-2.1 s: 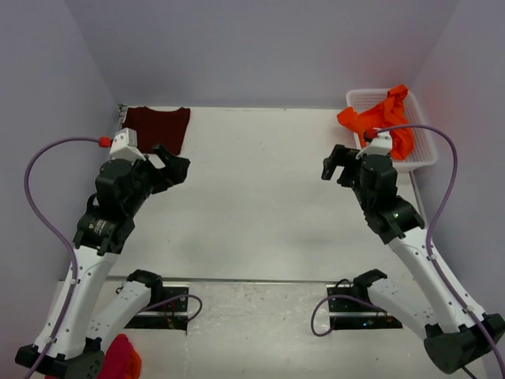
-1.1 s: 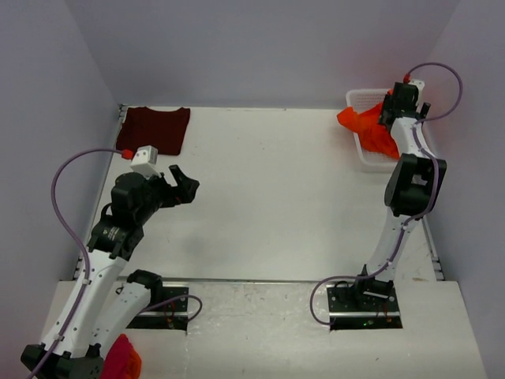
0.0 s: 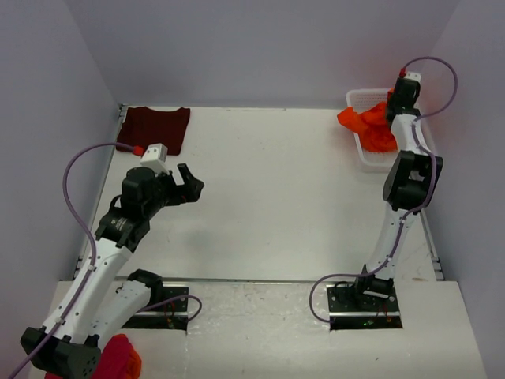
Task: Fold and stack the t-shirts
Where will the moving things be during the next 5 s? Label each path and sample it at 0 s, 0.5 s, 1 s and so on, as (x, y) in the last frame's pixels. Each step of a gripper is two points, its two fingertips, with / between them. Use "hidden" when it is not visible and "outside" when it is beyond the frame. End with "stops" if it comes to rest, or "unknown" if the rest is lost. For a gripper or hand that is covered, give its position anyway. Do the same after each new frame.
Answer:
orange t-shirt: (380, 122) (353, 100) (330, 130) (307, 162) (282, 172) (276, 174) (276, 174) (276, 174) (276, 176) (272, 193) (265, 202)
robot's left gripper: (177, 185)/(202, 183) (172, 190)/(199, 183) (167, 189)/(193, 181) (157, 175)/(185, 166) (158, 173)/(186, 165) (208, 187)/(227, 186) (236, 202)/(252, 204) (248, 201)/(263, 204) (247, 203)/(247, 203) (222, 188)/(222, 188) (223, 186)/(223, 186)
robot's right gripper: (401, 116)/(401, 116) (345, 68)/(345, 68) (344, 20)/(344, 20) (310, 89)/(310, 89) (258, 103)/(285, 92) (298, 162)/(316, 161) (287, 189)/(301, 190) (289, 190)/(304, 190) (290, 189)/(304, 190) (290, 195)/(304, 196) (298, 201)/(309, 202)

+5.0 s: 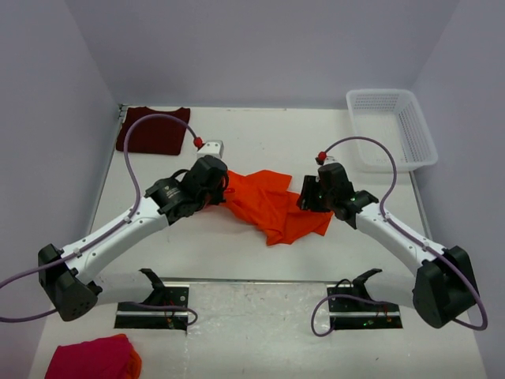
orange t-shirt: (267, 204) (251, 181) (231, 181) (217, 204) (215, 205) (215, 205) (215, 205) (215, 205) (216, 205) (220, 203) (244, 189)
robot's left gripper: (221, 190)/(221, 190) (234, 110)/(234, 110) (214, 71)/(214, 71) (224, 134)/(224, 134) (210, 135)/(210, 135) (209, 140)/(209, 140) (208, 141)/(208, 141) (206, 141)/(206, 141) (204, 140)/(204, 140) (201, 140)/(201, 140) (190, 136)/(190, 136)
robot's right gripper: (297, 202)/(309, 203) (301, 201)/(312, 201) (300, 202)/(312, 203) (262, 222)/(275, 219) (232, 230)/(243, 226) (229, 221)/(239, 217) (235, 223)/(244, 219) (239, 222)/(243, 220) (239, 222)/(242, 221) (244, 222)/(244, 222) (288, 155)/(288, 155)

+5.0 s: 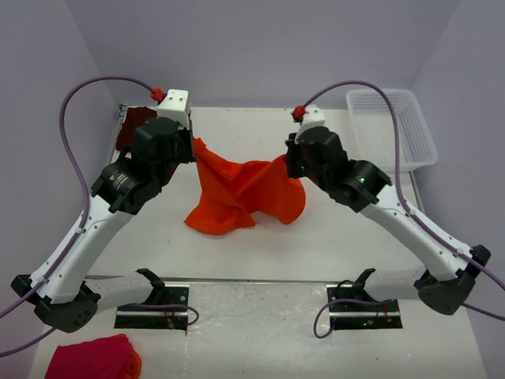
orange t-shirt: (243, 190) (258, 179) (273, 172) (280, 206) (273, 239) (272, 217) (267, 177) (265, 172) stops
robot's left gripper: (191, 136)/(191, 136) (167, 136)/(167, 136) (143, 145)/(143, 145) (134, 165)/(134, 165) (124, 162)/(124, 162) (207, 135)/(207, 135) (192, 144)/(192, 144) (160, 136)/(187, 131) (179, 184)/(192, 180) (177, 195)/(187, 193) (176, 207)/(186, 204)
robot's right gripper: (285, 158)/(285, 158) (312, 136)/(312, 136) (371, 123)/(371, 123) (394, 151)/(394, 151) (391, 194)/(391, 194) (305, 102)/(305, 102) (297, 97)/(297, 97) (302, 99)/(324, 94) (306, 184)/(328, 186) stops

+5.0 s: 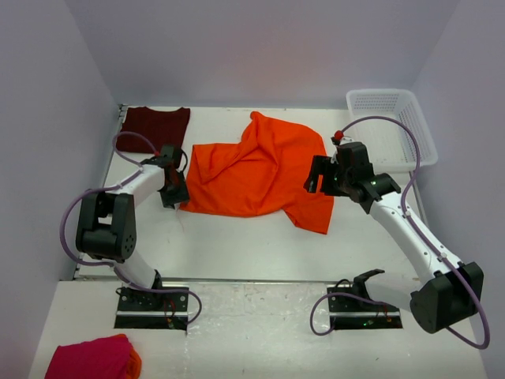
orange t-shirt: (264, 172) (264, 172) (263, 173) (260, 174) (260, 174) (260, 174) (260, 174) (260, 174) (253, 172) (241, 168) (262, 141)
robot's left gripper: (176, 207)/(186, 204) (180, 208)/(186, 206) (183, 205)/(183, 205) (174, 201)/(174, 201) (176, 202)/(176, 202) (176, 202)/(176, 202) (178, 202)/(178, 202) (178, 203)/(178, 203) (164, 192)/(164, 192) (145, 147)/(145, 147) (137, 96)/(137, 96)
robot's right gripper: (306, 185)/(327, 187) (306, 188)/(328, 190) (311, 206)/(331, 212) (311, 224)/(323, 231) (311, 229)/(320, 235) (308, 232)/(315, 238) (311, 236)/(315, 239) (315, 237)/(315, 237) (330, 188)/(330, 188) (352, 151)/(352, 151) (373, 105)/(373, 105)

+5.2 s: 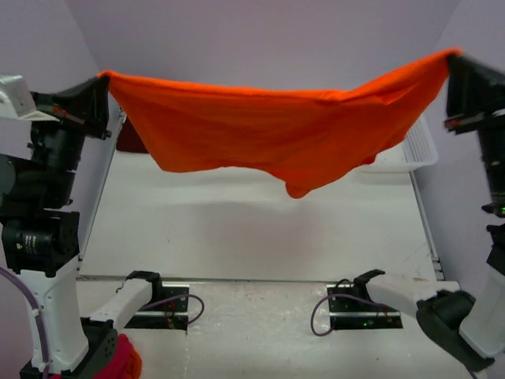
orange t-shirt: (279, 125) (268, 140) (264, 135) (268, 121) (272, 123) (274, 141) (273, 127) (272, 98) (274, 123) (255, 180) (260, 192)
robot's left gripper: (107, 74)/(107, 74) (92, 28)/(92, 28) (139, 63)/(139, 63) (130, 53)/(130, 53) (147, 51)/(147, 51) (119, 29)/(119, 29) (103, 28)/(103, 28) (159, 52)/(159, 52) (75, 71)/(75, 71) (162, 78)/(162, 78) (190, 136)/(190, 136)
robot's right gripper: (445, 51)/(445, 51) (478, 13)/(478, 13) (363, 44)/(363, 44) (405, 21)/(405, 21) (375, 25)/(375, 25) outside (432, 13)/(432, 13) (371, 14)/(371, 14) (461, 48)/(461, 48) (352, 68)/(352, 68) (332, 101)/(332, 101)

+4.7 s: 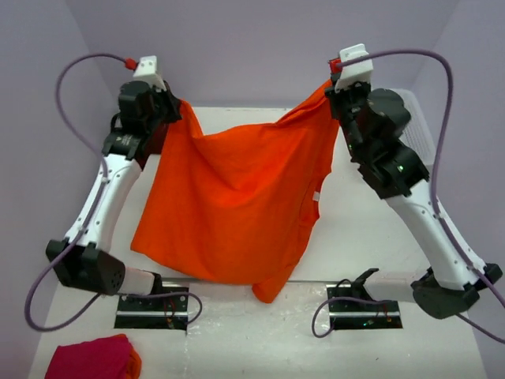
orange t-shirt: (241, 197) (269, 190) (266, 187) (264, 187) (263, 190) stops
robot's left gripper: (179, 100)/(179, 100) (192, 138)/(192, 138) (197, 124)/(197, 124) (193, 132)/(193, 132) (191, 148)/(191, 148) (191, 152)/(191, 152) (191, 155)/(191, 155) (175, 162)/(190, 159) (224, 117)/(224, 117) (229, 148)/(229, 148) (215, 148)/(215, 148)
robot's right gripper: (339, 77)/(339, 77) (331, 107)/(331, 107) (327, 114)/(327, 114) (327, 145)/(327, 145) (326, 165)/(326, 165) (328, 181)/(328, 181) (325, 196)/(325, 196) (317, 197)/(332, 197) (320, 168)/(320, 168) (323, 152)/(323, 152) (323, 158)/(330, 158)

